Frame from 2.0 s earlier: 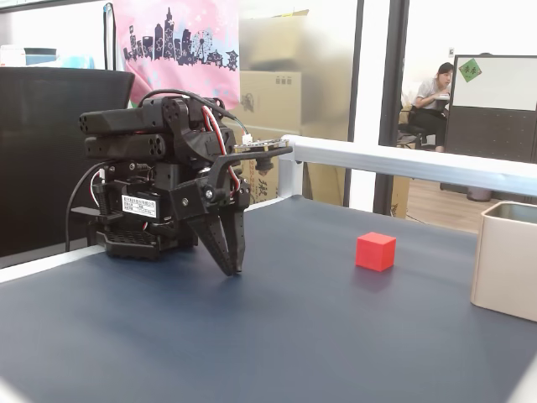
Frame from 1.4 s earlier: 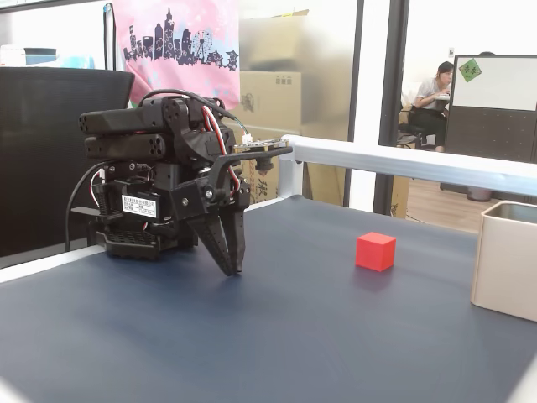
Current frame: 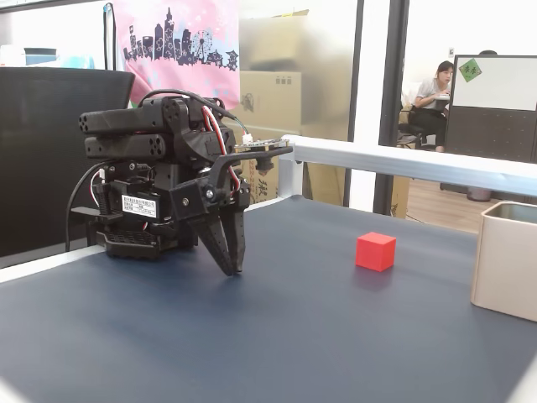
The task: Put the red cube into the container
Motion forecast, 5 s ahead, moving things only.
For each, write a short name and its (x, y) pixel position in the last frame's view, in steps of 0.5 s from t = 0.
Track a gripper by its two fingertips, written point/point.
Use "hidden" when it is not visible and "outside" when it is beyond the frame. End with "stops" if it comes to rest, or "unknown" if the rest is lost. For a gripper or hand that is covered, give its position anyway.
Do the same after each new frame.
red cube: (375, 252) (375, 252) (375, 252) (375, 252) (375, 252) (375, 252) (375, 252) (375, 252) (379, 253) (377, 246) (417, 214)
black robot gripper: (230, 275)/(239, 271) (259, 264)/(268, 260) (286, 217)/(295, 213) (314, 206)/(327, 201) (339, 213)/(361, 192) (350, 234)/(376, 207) (356, 249)/(386, 220) (363, 259)/(394, 229) (369, 259)/(388, 242) (368, 251)/(384, 238) (410, 220)/(422, 206)

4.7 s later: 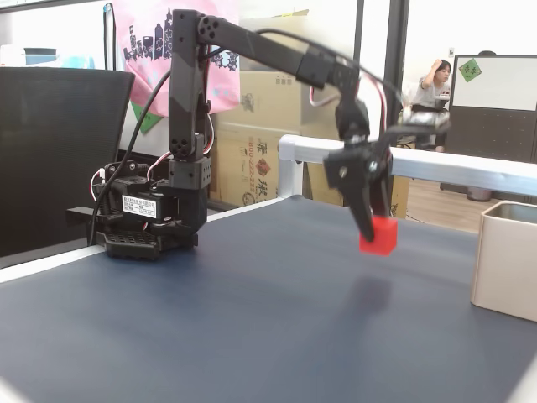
red cube: (378, 235) (436, 204) (495, 172) (523, 181) (525, 183) hidden hidden hidden hidden hidden hidden
black robot gripper: (370, 241)/(385, 227) (430, 209)/(440, 195) (489, 178)/(495, 163) (520, 188)/(524, 173) (523, 190)/(527, 174) (527, 191)/(531, 172) (529, 192)/(533, 165) (527, 188)/(534, 170) (463, 183)/(471, 176) (363, 208)/(372, 203) (286, 253)/(296, 248)

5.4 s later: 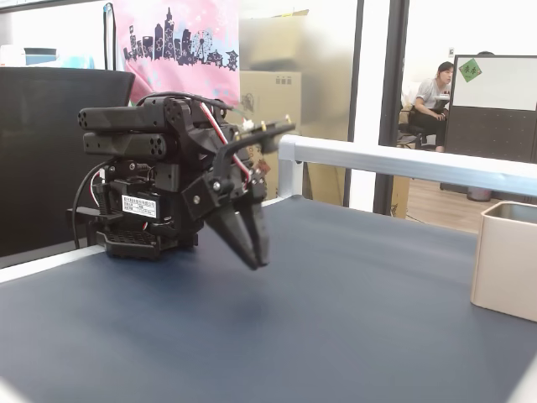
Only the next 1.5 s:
black robot gripper: (254, 269)/(264, 264) (233, 275)/(243, 270) stops

